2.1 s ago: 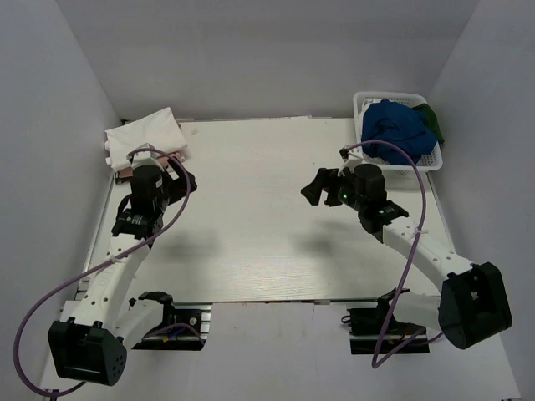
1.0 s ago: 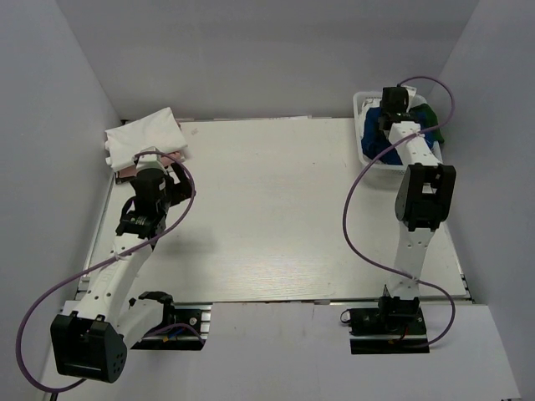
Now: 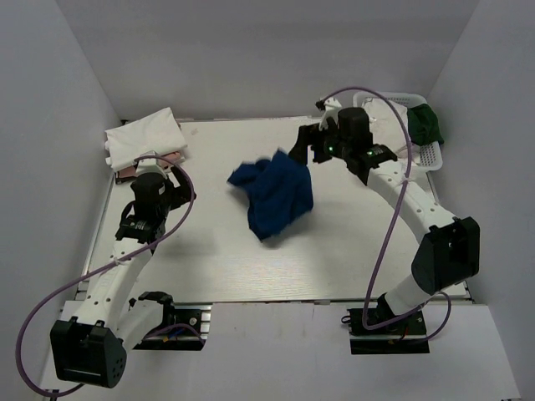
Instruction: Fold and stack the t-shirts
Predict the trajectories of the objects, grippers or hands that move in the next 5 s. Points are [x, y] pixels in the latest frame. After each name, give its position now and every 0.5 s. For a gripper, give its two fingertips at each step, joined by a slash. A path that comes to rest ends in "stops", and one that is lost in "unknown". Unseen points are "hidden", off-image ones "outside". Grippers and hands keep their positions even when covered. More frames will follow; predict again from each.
blue t-shirt: [275, 192] [273, 206] [273, 206] [273, 206] [273, 206] [276, 196] [281, 182] [275, 178] [259, 196] [276, 203] [276, 202]
robot's left gripper: [164, 194]/[190, 184] [183, 194]/[207, 186] [206, 190]/[228, 183] [216, 194]/[239, 189] [231, 188]/[231, 188] [207, 147]/[207, 147] [164, 125]/[164, 125] [66, 114]/[66, 114] [177, 82]/[183, 80] [185, 157]/[209, 152] [206, 182]/[230, 178]
robot's right gripper: [289, 153]/[310, 147] [300, 188]/[322, 185] [305, 204]/[328, 202] [302, 209]/[325, 207] [307, 218]/[307, 218] [321, 179]/[321, 179] [374, 134]/[374, 134] [473, 107]/[473, 107] [351, 135]/[359, 136] [317, 181]/[341, 181] [304, 203]/[327, 203]

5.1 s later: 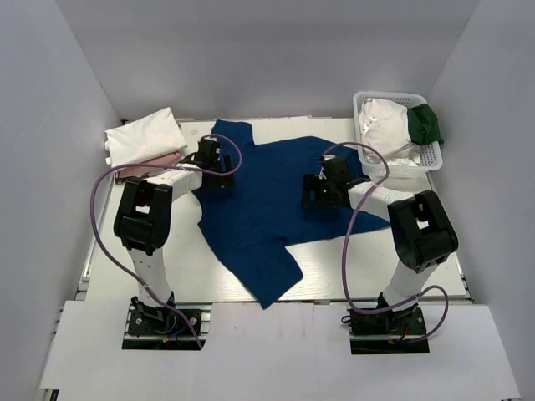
blue t-shirt: [276, 201] [259, 224] [255, 232] [256, 232] [264, 230] [261, 233] [252, 240] [252, 240] [253, 239] [259, 234] [264, 227]
robot's left gripper: [206, 188]/[229, 184] [179, 228]/[203, 218] [180, 198]/[204, 187] [184, 206]/[209, 198] [185, 210]/[209, 202] [187, 210]/[211, 202] [187, 213]/[211, 204] [186, 217]/[210, 208] [186, 214]/[210, 206] [185, 211]/[209, 202] [185, 206]/[208, 198]
robot's right gripper: [301, 204]/[323, 204] [271, 251]/[291, 244] [293, 184]/[317, 181] [311, 187]/[329, 180] [326, 181]/[326, 181] [294, 206]/[294, 206] [260, 236]/[280, 228] [272, 212]/[290, 209] [284, 216]/[284, 216] [324, 181]/[324, 181] [352, 159]/[366, 164]

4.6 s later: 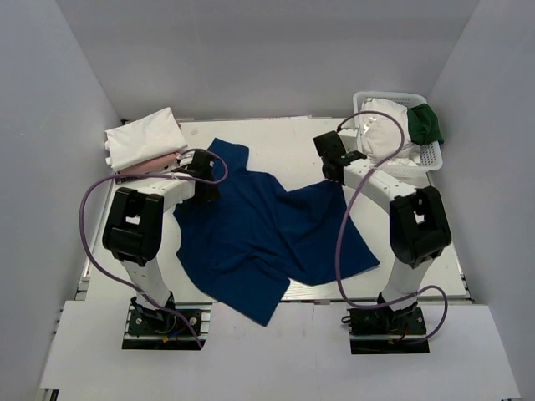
blue t-shirt: [261, 231] [266, 226] [267, 225] [266, 224] [262, 222] [260, 221] [259, 220] [259, 220] [267, 209] [266, 209] [252, 212]
robot's left gripper: [185, 208]/[208, 200] [185, 206]/[208, 198] [195, 178]/[218, 170] [197, 185]/[220, 178] [185, 184]/[208, 177] [183, 181]/[206, 176] [185, 179]/[208, 174] stops
robot's right gripper: [341, 175]/[341, 175] [349, 153]/[367, 159] [314, 168]/[331, 170] [312, 162]/[330, 164] [320, 170]/[337, 169] [324, 165]/[324, 165] [323, 155]/[339, 154] [333, 169]/[334, 169] [334, 144]/[334, 144] [323, 151]/[323, 151] [279, 232]/[293, 220]

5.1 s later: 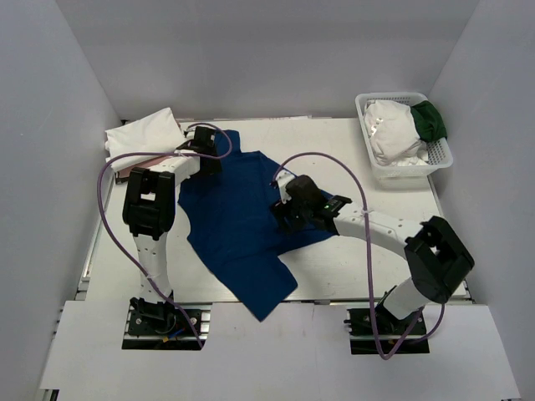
blue t-shirt: [250, 212] [254, 212] [254, 212] [262, 207] [265, 204] [267, 204] [268, 203] [275, 189] [277, 189] [276, 187] [271, 182]
robot's left gripper: [188, 178]/[211, 173] [188, 180]/[211, 173] [188, 180]/[211, 173] [188, 178]/[211, 172] [190, 169]/[213, 165] [195, 159]/[217, 157] [194, 168]/[216, 164] [203, 149]/[225, 145] [207, 147]/[229, 145] [212, 186]/[235, 181] [205, 175]/[228, 173]
robot's right gripper: [279, 225]/[295, 213] [283, 212]/[299, 206] [288, 217]/[288, 217] [321, 143]/[321, 143] [344, 132]/[359, 124] [311, 134]/[334, 132] [317, 152]/[338, 156] [320, 137]/[340, 142] [321, 145]/[341, 148] [326, 174]/[348, 178] [323, 185]/[344, 191]

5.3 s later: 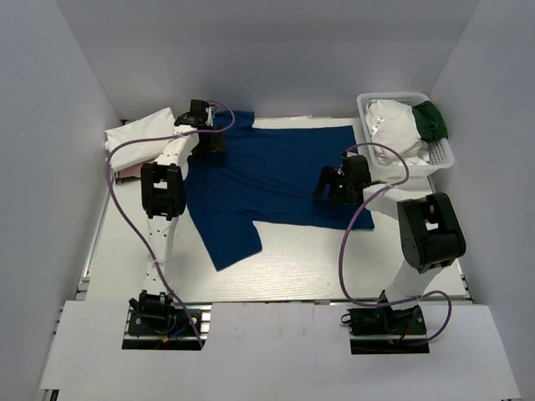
blue t-shirt: [268, 179] [266, 180] [265, 180] [265, 181] [265, 186] [266, 185] [267, 177] [266, 169] [267, 167] [266, 170] [266, 182]
robot's left gripper: [200, 157]/[222, 155] [193, 187]/[218, 181] [199, 267]/[221, 254] [218, 257]/[218, 257] [219, 272]/[219, 272] [224, 261]/[224, 261] [231, 190]/[231, 190] [216, 153]/[216, 153] [199, 144]/[221, 137] [203, 174]/[225, 167] [202, 202]/[223, 193]
robot's right gripper: [314, 195]/[335, 199] [326, 185]/[349, 194] [336, 210]/[359, 222] [351, 223]/[374, 236] [357, 227]/[369, 234] [364, 232]/[364, 232] [355, 195]/[355, 195] [352, 167]/[352, 167] [346, 161]/[357, 165] [325, 174]/[342, 179] [328, 196]/[344, 202]

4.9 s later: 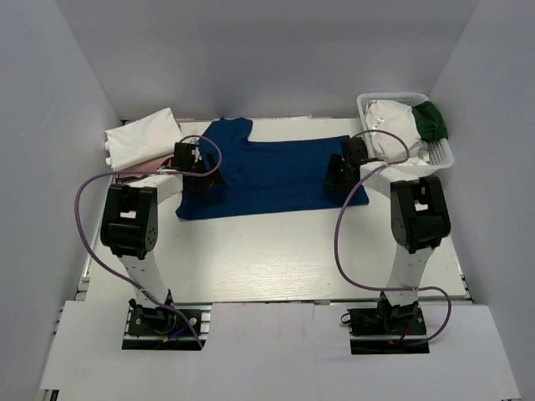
blue t-shirt: [266, 173] [266, 209] [266, 217] [266, 217] [266, 217] [266, 217] [266, 218] [270, 221] [275, 229] stops
robot's left gripper: [202, 191]/[224, 182] [197, 222]/[220, 211] [203, 137]/[225, 129] [202, 151]/[221, 148] [212, 153]/[212, 153] [215, 155]/[215, 155] [213, 154]/[213, 154] [212, 179]/[212, 179] [209, 234]/[209, 234] [199, 265]/[221, 253] [212, 238]/[235, 229]
robot's right gripper: [325, 185]/[342, 190] [325, 219]/[349, 225] [327, 156]/[350, 164] [337, 154]/[359, 162] [336, 157]/[358, 165] [340, 164]/[351, 168] [348, 171]/[348, 171] [358, 172]/[358, 172] [365, 180]/[365, 180] [366, 188]/[376, 192] [343, 180]/[364, 188]

